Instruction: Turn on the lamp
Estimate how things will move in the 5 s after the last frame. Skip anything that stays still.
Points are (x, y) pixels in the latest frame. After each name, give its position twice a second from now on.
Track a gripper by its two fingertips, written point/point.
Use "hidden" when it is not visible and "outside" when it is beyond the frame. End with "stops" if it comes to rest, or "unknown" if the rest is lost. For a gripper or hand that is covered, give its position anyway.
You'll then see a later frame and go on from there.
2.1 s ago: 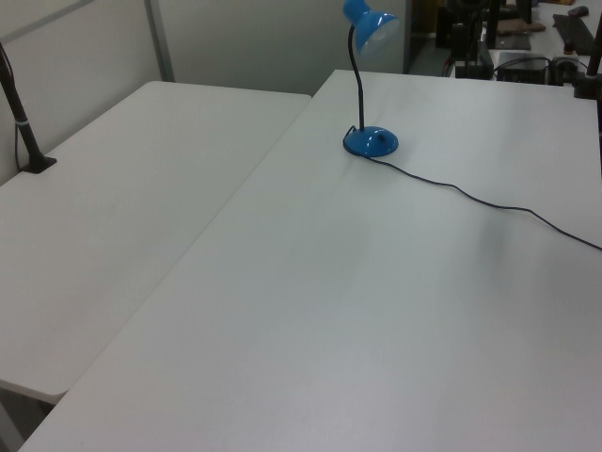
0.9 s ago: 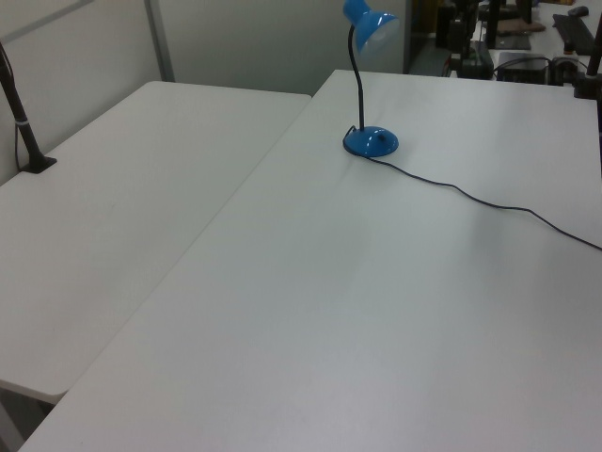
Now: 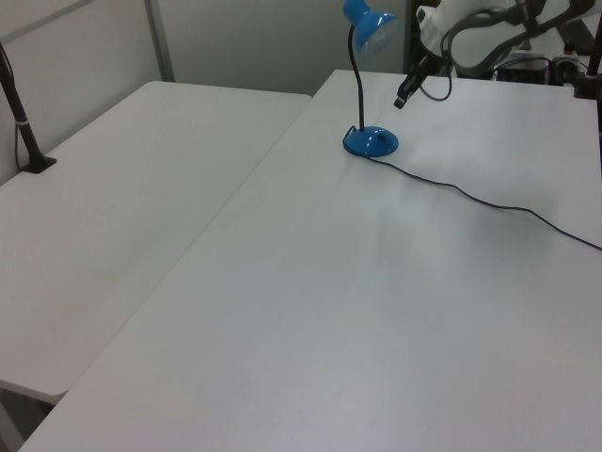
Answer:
gripper: (399, 105)/(399, 105) (388, 118)/(388, 119) (385, 124)/(385, 124) (383, 123)/(383, 123) (384, 128)/(383, 128) (384, 133)/(384, 133) (381, 132)/(381, 133) (375, 131)/(375, 131) (374, 130)/(374, 130) (370, 130)/(370, 130) (368, 128)/(368, 128)

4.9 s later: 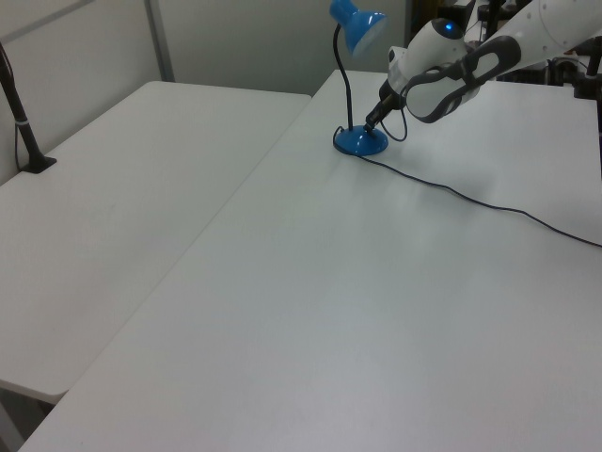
gripper: (368, 129)/(368, 129) (367, 118)/(367, 118) (370, 126)/(370, 126) (371, 129)/(370, 129) (371, 131)/(371, 131) (370, 132)/(370, 132) (370, 130)/(370, 130) (381, 118)/(381, 118) (422, 104)/(421, 104) (450, 80)/(443, 87) (461, 59)/(445, 75)

